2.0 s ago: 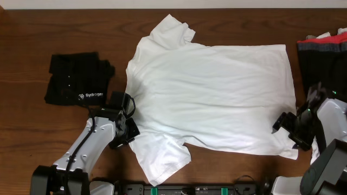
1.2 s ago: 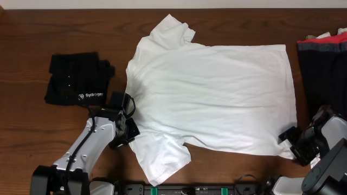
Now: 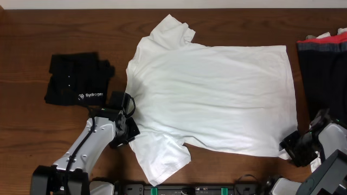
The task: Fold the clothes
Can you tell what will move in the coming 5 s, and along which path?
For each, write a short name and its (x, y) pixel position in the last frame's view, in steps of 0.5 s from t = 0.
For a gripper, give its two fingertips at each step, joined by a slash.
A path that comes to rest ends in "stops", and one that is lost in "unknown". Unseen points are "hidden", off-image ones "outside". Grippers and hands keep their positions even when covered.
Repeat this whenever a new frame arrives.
robot's left gripper: (130, 138)/(131, 138) (130, 139)/(131, 138) (130, 139)/(131, 138) (127, 141)/(135, 138) (127, 140)/(135, 137) (127, 140)/(135, 137) (127, 142)/(135, 139) (127, 141)/(139, 137) (131, 146)/(143, 142) (135, 157)/(146, 152) (142, 157)/(143, 157)
robot's right gripper: (281, 151)/(289, 162) (284, 157)/(286, 158) (294, 145)/(294, 145) (283, 143)/(291, 154) (279, 151)/(286, 162) (284, 157)/(284, 157) (287, 141)/(287, 141) (286, 134)/(286, 134) stops

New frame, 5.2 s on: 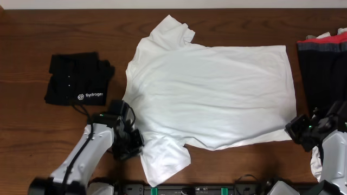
white t-shirt: (204, 97) (203, 92) (204, 87) (205, 84) (206, 83) stops
robot's left gripper: (142, 151)/(143, 151) (143, 133)/(144, 133) (143, 115)/(143, 115) (139, 104)/(140, 104) (142, 98)/(142, 98) (140, 98)/(140, 98) (140, 95)/(140, 95) (134, 105)/(151, 104) (146, 123)/(160, 122) (151, 126)/(165, 127) (156, 126)/(157, 126)
robot's right gripper: (287, 129)/(287, 129) (290, 117)/(290, 117) (293, 107)/(293, 107) (293, 104)/(293, 104) (293, 107)/(293, 107) (297, 106)/(297, 106) (298, 100)/(302, 107) (293, 95)/(303, 112) stops

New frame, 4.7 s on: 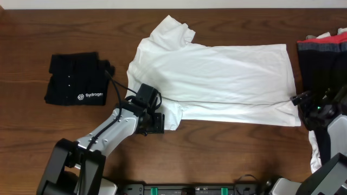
robot's left gripper: (150, 127)/(164, 127) (155, 130)/(155, 130) (158, 104)/(158, 104) (162, 89)/(162, 89) (155, 80)/(169, 82) (158, 97)/(167, 98) (162, 100)/(171, 101) (168, 96)/(168, 97) (174, 79)/(174, 79) (162, 94)/(172, 96) (162, 95)/(171, 96)

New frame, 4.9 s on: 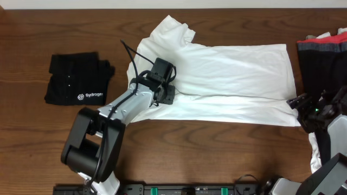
robot's left gripper: (162, 93)/(171, 95) (168, 94)/(168, 94) (173, 74)/(174, 74) (175, 68)/(180, 69) (157, 90)/(168, 92) (152, 91)/(159, 93) (150, 90)/(161, 93) (154, 93)/(159, 95) (155, 89)/(155, 89) (159, 68)/(160, 68) (145, 67)/(159, 72)

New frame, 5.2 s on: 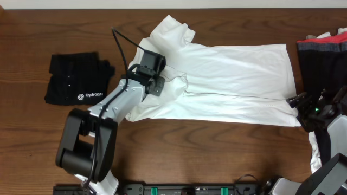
robot's left gripper: (153, 82)/(154, 82) (169, 88)/(170, 88) (169, 72)/(170, 72) (145, 63)/(158, 68) (124, 89)/(140, 91) (124, 101)/(136, 100) (133, 106)/(134, 106) (124, 101)/(124, 101) stops
robot's right gripper: (288, 100)/(297, 116) (288, 100)/(297, 116) (287, 100)/(297, 116) (287, 101)/(296, 117) (285, 103)/(296, 119) (282, 109)/(293, 125) (282, 110)/(294, 126) (284, 110)/(296, 123) (281, 121)/(288, 128) (285, 124)/(285, 124) (293, 125)/(293, 125)

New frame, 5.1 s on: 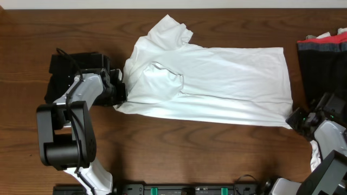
robot's left gripper: (122, 100)/(123, 100) (122, 100)/(123, 100) (122, 100)/(123, 100) (122, 100)/(123, 100) (122, 100)/(123, 100) (122, 100)/(122, 100) (118, 103)/(127, 102) (115, 99)/(125, 98) (119, 100)/(122, 100) (119, 100)/(122, 100) (120, 88)/(128, 87)
robot's right gripper: (295, 122)/(295, 122) (286, 116)/(293, 122) (285, 125)/(290, 129) (286, 124)/(290, 128) (286, 130)/(286, 130) (298, 125)/(298, 125) (297, 123)/(297, 123) (295, 125)/(295, 125) (297, 124)/(297, 124) (287, 121)/(296, 130) (283, 109)/(287, 115)

